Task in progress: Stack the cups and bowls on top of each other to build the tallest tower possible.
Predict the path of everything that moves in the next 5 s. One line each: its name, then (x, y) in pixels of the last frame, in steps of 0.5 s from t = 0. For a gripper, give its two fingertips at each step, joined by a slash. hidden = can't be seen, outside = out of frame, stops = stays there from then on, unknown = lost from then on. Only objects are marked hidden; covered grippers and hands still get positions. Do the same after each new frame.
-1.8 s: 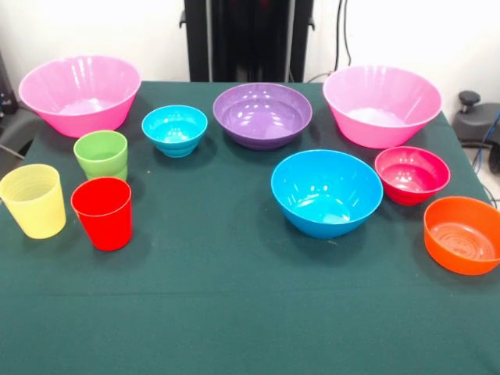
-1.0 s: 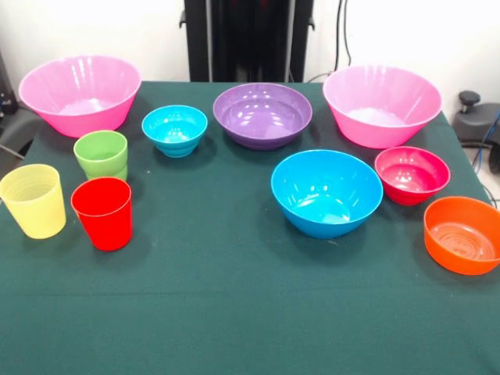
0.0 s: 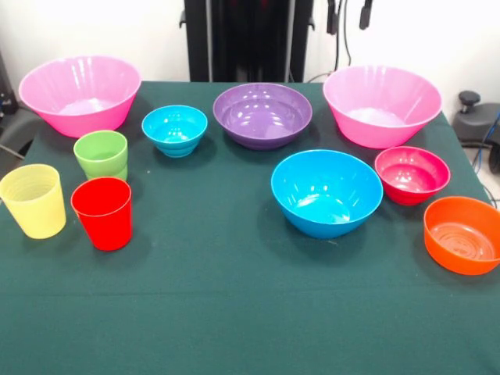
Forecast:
gripper: (365, 28)/(341, 32) (355, 50)/(333, 54) (349, 62)/(328, 66) (342, 62)/(321, 66) (340, 62)/(319, 66) (340, 61)/(319, 66) (339, 62)/(318, 66) (336, 64)/(316, 68) (332, 74)/(313, 78) (334, 87)/(315, 91) (334, 92)/(316, 96)

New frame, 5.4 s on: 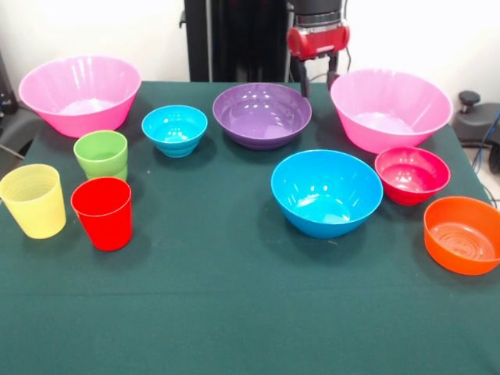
gripper: (334, 88)/(315, 93) (321, 82)/(301, 88) (329, 81)/(309, 87) (336, 81)/(317, 88) (321, 80)/(303, 87) (316, 80)/(297, 87) (321, 88)/(304, 94) (310, 93)/(294, 100) (295, 92)/(278, 99) (299, 90)/(285, 97) (297, 91)/(282, 98)

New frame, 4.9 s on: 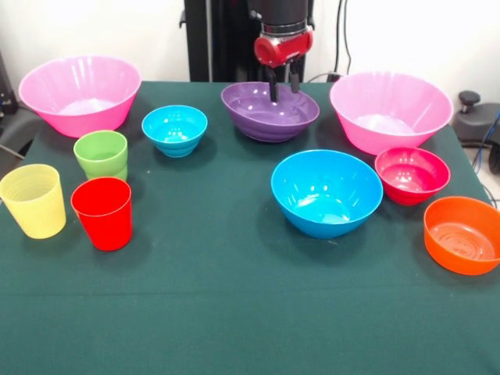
shallow purple bowl: (270, 111) (266, 115) (264, 117) (264, 117) (264, 117) (264, 117) (264, 117) (264, 117) (262, 116) (261, 116) (252, 111)
gripper: (298, 90)/(283, 98) (295, 91)/(279, 98) (293, 90)/(275, 97) (303, 88)/(284, 96) (313, 89)/(295, 97) (316, 92)/(300, 100) (312, 99)/(296, 107) (302, 103)/(285, 109) (294, 107)/(289, 109) (293, 106)/(288, 108) (290, 101)/(287, 102)

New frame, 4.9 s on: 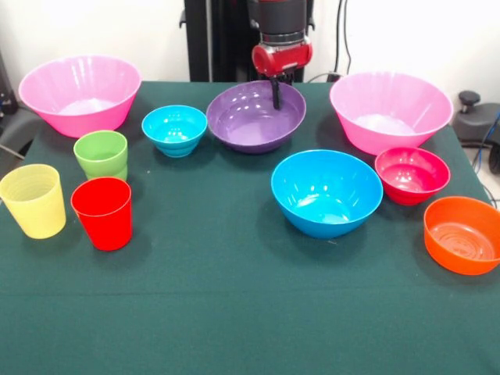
shallow purple bowl: (256, 116) (236, 87) (241, 55) (250, 44) (259, 42) (285, 51) (305, 52) (293, 55) (289, 63) (295, 73) (295, 75)
small blue bowl: (175, 130) (160, 123) (168, 125) stops
gripper: (290, 104)/(287, 105) (282, 75)/(282, 75) (292, 41)/(292, 41) (304, 25)/(304, 25) (310, 24)/(310, 24) (332, 32)/(332, 32) (351, 32)/(351, 32) (343, 36)/(343, 36) (340, 45)/(340, 45) (347, 54)/(347, 54) (344, 55)/(344, 55)

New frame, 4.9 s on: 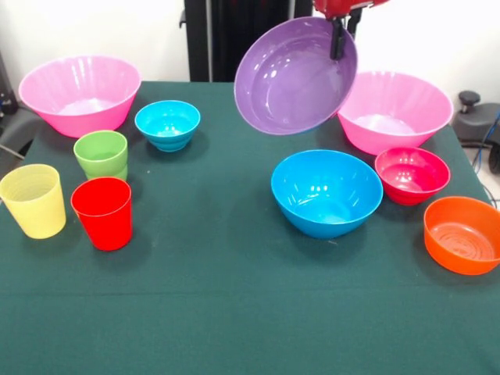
shallow purple bowl: (296, 76) (288, 71) (287, 55) (326, 72) (370, 108) (366, 122) (318, 130) (322, 135) (338, 135) (328, 139) (327, 142)
gripper: (346, 56)/(346, 56) (341, 51)/(341, 51) (343, 35)/(343, 35) (375, 45)/(375, 45) (426, 83)/(426, 83) (423, 95)/(423, 95) (374, 106)/(374, 106) (381, 109)/(381, 109) (402, 108)/(402, 108) (386, 113)/(386, 113) (386, 118)/(386, 118)

